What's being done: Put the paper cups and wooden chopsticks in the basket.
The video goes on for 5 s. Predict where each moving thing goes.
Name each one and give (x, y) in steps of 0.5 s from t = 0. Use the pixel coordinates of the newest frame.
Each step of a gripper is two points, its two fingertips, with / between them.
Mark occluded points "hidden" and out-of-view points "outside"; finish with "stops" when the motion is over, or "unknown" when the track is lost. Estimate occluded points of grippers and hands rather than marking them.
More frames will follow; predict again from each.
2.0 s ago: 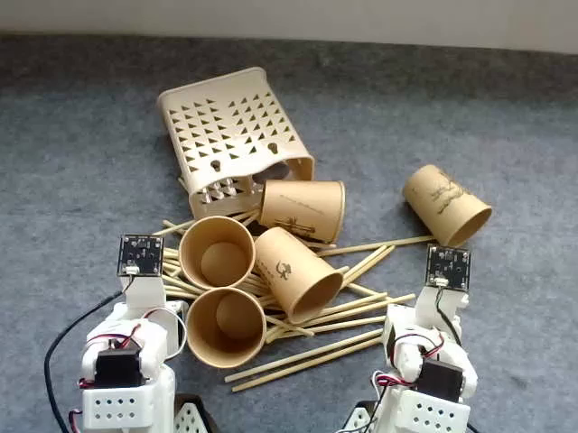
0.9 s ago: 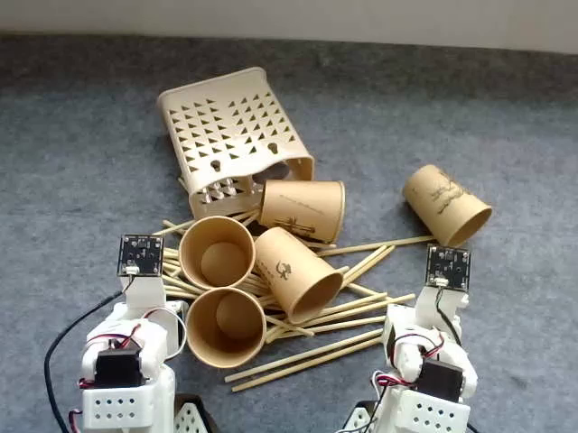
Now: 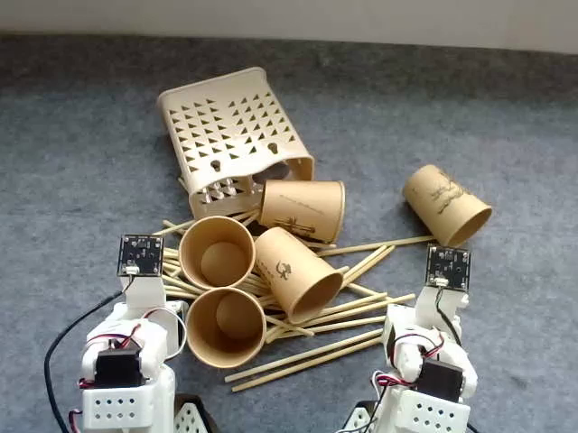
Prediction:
right gripper: (424, 311)/(432, 312) (424, 311)/(432, 312) (409, 284)/(416, 283) (418, 281)/(425, 280) (397, 246)/(407, 244) (348, 211)/(368, 203) (307, 191)/(336, 179) (294, 180)/(322, 168) (290, 168)/(315, 159) (295, 156)/(304, 152) (302, 134)/(310, 130)

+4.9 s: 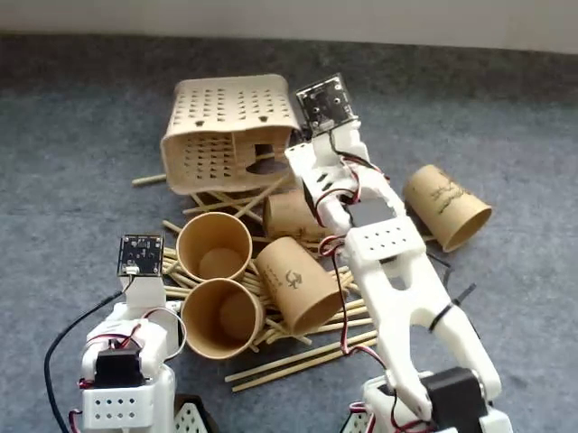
beige plastic basket: (232, 135) (257, 144) (294, 150) (318, 147) (331, 137) (340, 134) (350, 124) stops
brown paper cup: (305, 215) (293, 203) (298, 207) (303, 208) stops
right gripper: (297, 133)/(305, 130) (323, 134)/(331, 132) (367, 138)/(375, 138) (390, 132)/(399, 132) (399, 129)/(408, 129) (397, 144)/(423, 144) (408, 146)/(432, 149) (419, 174)/(445, 177) (429, 202)/(458, 206) (439, 218)/(469, 223) (447, 216)/(475, 222)

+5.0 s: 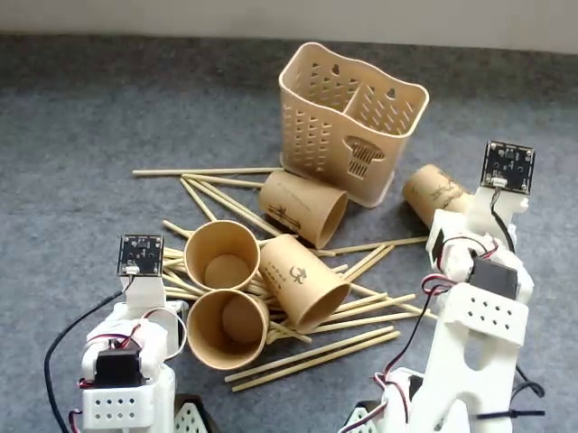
brown paper cup: (448, 206) (448, 206) (455, 202) (469, 206) (494, 175) (501, 136) (452, 109) (431, 102) (428, 109) (405, 91) (395, 89)
right gripper: (447, 216)/(475, 222) (451, 216)/(476, 222) (462, 209)/(476, 213) (471, 209)/(479, 211) (494, 185)/(501, 186) (501, 158)/(508, 156) (459, 143)/(466, 139) (442, 134)/(448, 130) (441, 130)/(447, 125) (423, 115)/(429, 111) (396, 102)/(404, 98)

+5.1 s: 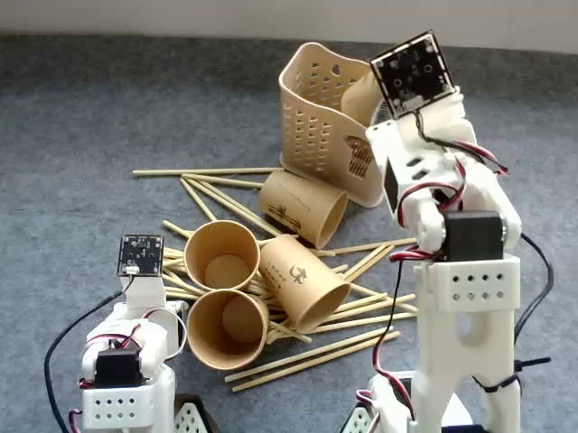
brown paper cup: (394, 90) (390, 87) (395, 92) (396, 92) (399, 92) (406, 95) (396, 90) (393, 96) (384, 108) (380, 113) (380, 113)
right gripper: (390, 99)/(399, 96) (387, 78)/(396, 75) (385, 89)/(406, 81) (386, 98)/(412, 88) (387, 101)/(413, 90) (391, 106)/(415, 93) (391, 106)/(415, 93) (375, 106)/(399, 91) (375, 110)/(399, 94) (375, 126)/(399, 110) (371, 175)/(395, 160)

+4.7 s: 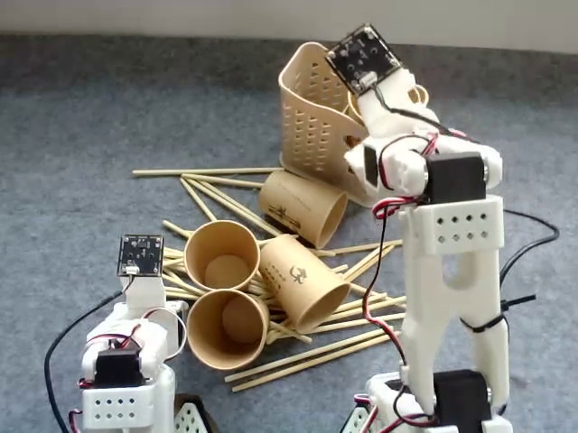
brown paper cup: (303, 282) (303, 282) (303, 282) (303, 282) (303, 282) (300, 279) (306, 274) (312, 269) (318, 263) (325, 257) (326, 256)
left gripper: (150, 307)/(157, 307) (150, 307)/(157, 307) (150, 307)/(157, 307) (150, 307)/(157, 307) (150, 307)/(157, 307) (150, 307)/(157, 307) (150, 307)/(157, 307) (145, 299)/(152, 299) (136, 285)/(144, 286) (127, 272)/(136, 272) (127, 259)/(158, 266)
right gripper: (375, 135)/(399, 119) (368, 202)/(392, 187) (361, 269)/(385, 255) (353, 284)/(377, 271) (331, 300)/(354, 283) (323, 290)/(340, 277) (335, 286)/(344, 279) (343, 281)/(350, 277) (350, 277)/(357, 273) (356, 272)/(363, 269) (357, 271)/(364, 267)

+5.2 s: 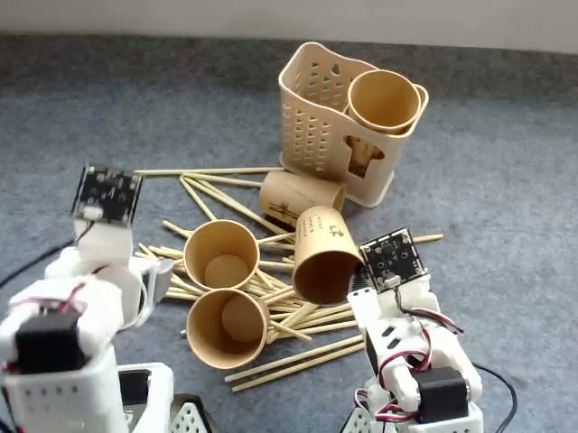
brown paper cup: (303, 202) (296, 197) (290, 192) stops
brown paper cup: (222, 258) (218, 257) (214, 255) (210, 254) (204, 215) (257, 171) (310, 127) (362, 88) (379, 78) (390, 96) (392, 94)
brown paper cup: (228, 328) (228, 325) (228, 321) (228, 330) (238, 323) (236, 318) (234, 313) stops
left gripper: (128, 254)/(170, 263) (145, 251)/(181, 258) (163, 248)/(192, 253) (177, 248)/(184, 250) (165, 214)/(173, 216) (215, 165)/(223, 167) (264, 116)/(272, 119) (321, 80)/(329, 83) (344, 74)/(352, 77) (343, 74)/(380, 78) (350, 71)/(390, 74)

